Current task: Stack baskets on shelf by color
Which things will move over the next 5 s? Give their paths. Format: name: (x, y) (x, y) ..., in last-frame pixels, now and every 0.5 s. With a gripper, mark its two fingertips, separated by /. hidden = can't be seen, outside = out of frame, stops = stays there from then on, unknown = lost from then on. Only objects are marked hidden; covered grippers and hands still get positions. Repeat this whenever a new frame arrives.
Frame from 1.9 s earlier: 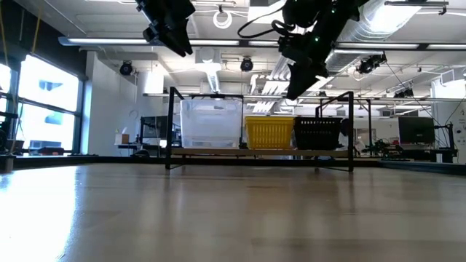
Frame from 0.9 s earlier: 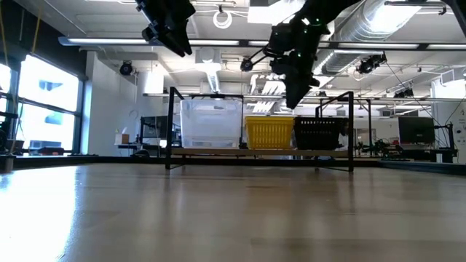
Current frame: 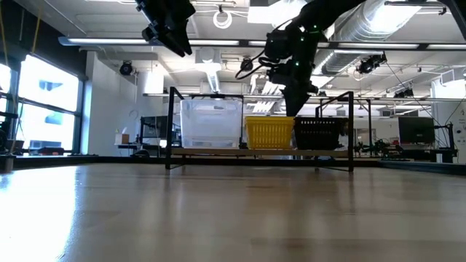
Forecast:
robot's left gripper: (184, 48)/(190, 46) (184, 48)/(190, 46) (184, 48)/(190, 46) (184, 48)/(190, 46) (184, 48)/(190, 46) (184, 48)/(190, 46) (184, 48)/(190, 46) (180, 43)/(185, 39) (181, 38)/(184, 35) stops
robot's right gripper: (288, 118)/(291, 118) (290, 121)/(292, 121) (292, 119)/(295, 119) (284, 102)/(286, 104) (284, 112)/(286, 114) (285, 114)/(287, 115) (290, 97)/(293, 99) (312, 66)/(316, 68) (361, 52)/(367, 53) (459, 70)/outside outside

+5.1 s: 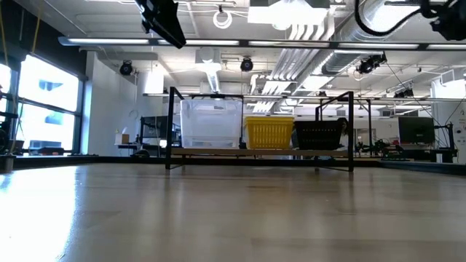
clear plastic bin: hidden hidden hidden hidden hidden (454, 120) (388, 115) (304, 109) (241, 101) (217, 86) (206, 64)
robot's left gripper: (181, 38)/(184, 34) (181, 38)/(185, 34) (181, 38)/(185, 34) (181, 38)/(185, 33) (181, 38)/(185, 33) (181, 38)/(185, 33) (186, 25)/(188, 18) outside outside outside (190, 28)/(178, 24)
robot's right gripper: outside outside outside outside outside outside (453, 85)/(453, 85) (332, 95)/(332, 95) (284, 108)/(284, 108) (265, 100)/(265, 100) (250, 70)/(250, 70)

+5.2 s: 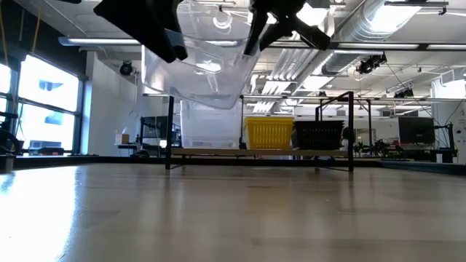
clear plastic bin: (202, 55) (188, 41) (187, 38) (190, 30) (195, 27) (202, 45) (207, 67) (207, 82) (208, 88) (208, 93) (208, 98)
robot's left gripper: (185, 39)/(175, 40) (175, 46)/(166, 49) (168, 42)/(167, 42) (163, 18)/(163, 18) (180, 13)/(180, 13) (195, 41)/(195, 41) (201, 63)/(201, 63) (199, 80)/(199, 80) (201, 80)/(201, 80) (201, 90)/(201, 90) (200, 92)/(200, 92)
robot's right gripper: (245, 59)/(245, 59) (237, 28)/(238, 28) (239, 25)/(240, 25) (235, 13)/(248, 26) outside/(265, 1) outside/(270, 0) outside/(271, 4) (259, 1)/(270, 12) (259, 7)/(270, 17) stops

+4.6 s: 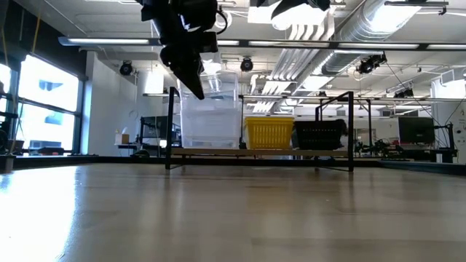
clear plastic bin: (208, 95) (208, 98) (210, 116) stops
robot's left gripper: (201, 90)/(201, 90) (200, 92)/(200, 92) (203, 81)/(201, 80) (204, 54)/(203, 52) (202, 37)/(202, 34) stops
robot's right gripper: (258, 7)/(269, 18) (258, 7)/(269, 17) (260, 13)/(271, 22) (280, 45)/(290, 50) (299, 65)/(300, 65) (337, 81)/(337, 81) (340, 106)/(340, 106) (337, 122)/(337, 122) (335, 134)/(335, 134) (326, 134)/(326, 134) (325, 133)/(325, 133)

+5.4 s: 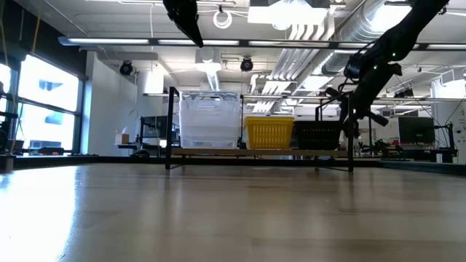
robot's left gripper: (201, 38)/(201, 36) (193, 35)/(192, 30) (177, 23)/(176, 16) (150, 17)/(148, 7) (113, 15)/(107, 3) (122, 48)/(117, 37) (124, 57)/(120, 46) stops
robot's right gripper: (334, 132)/(334, 132) (339, 103)/(339, 103) (317, 66)/(317, 66) (294, 32)/(294, 32) (290, 8)/(290, 8) outside outside (359, 27)/(359, 27) (364, 56)/(364, 56) (364, 65)/(364, 65) (364, 65)/(364, 65)

